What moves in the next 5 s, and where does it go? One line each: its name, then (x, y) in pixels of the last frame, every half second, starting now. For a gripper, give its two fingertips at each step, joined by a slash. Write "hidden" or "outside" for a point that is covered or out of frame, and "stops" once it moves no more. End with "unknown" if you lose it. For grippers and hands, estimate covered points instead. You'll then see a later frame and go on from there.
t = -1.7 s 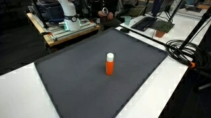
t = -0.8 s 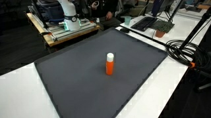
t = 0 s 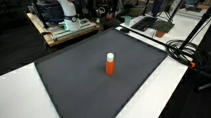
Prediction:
gripper: (99, 15)/(109, 14) (99, 19)/(109, 19) (100, 21)/(112, 20) (99, 26)/(111, 25) (101, 28)/(112, 27) (102, 28)/(113, 27) (103, 30)/(115, 29) (103, 32)/(115, 31) (103, 32)/(115, 31) (105, 32)/(117, 31) (104, 36)/(116, 36)

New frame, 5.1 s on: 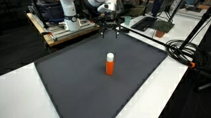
gripper: (104, 38)/(116, 38) (106, 47)/(118, 47) (105, 49)/(117, 49) (104, 54)/(116, 54) (106, 57)/(119, 57) (104, 59)/(116, 60) (104, 61)/(117, 61) (104, 62)/(117, 63) (103, 63)/(116, 63) (104, 66)/(116, 67) (108, 69)/(115, 69)

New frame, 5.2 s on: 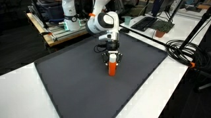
orange bottle with white cap: (112, 65) (112, 62) (108, 56) (107, 55) (106, 54) (105, 54) (105, 54) (105, 54) (105, 54) (105, 54) (104, 56)
gripper: (108, 69)/(115, 69) (109, 68)/(115, 68) (106, 63)/(113, 63) (104, 60)/(111, 60) (104, 60)/(111, 59) (102, 60)/(109, 60) (102, 60)/(109, 61) stops

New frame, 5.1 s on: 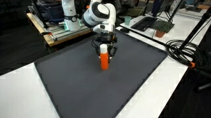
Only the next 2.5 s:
orange bottle with white cap: (104, 57) (104, 62) (107, 64) (109, 65) stops
gripper: (102, 62)/(108, 63) (101, 66)/(108, 67) (105, 68)/(111, 69) (105, 69)/(113, 70) (101, 66)/(114, 67) (101, 55)/(113, 55)

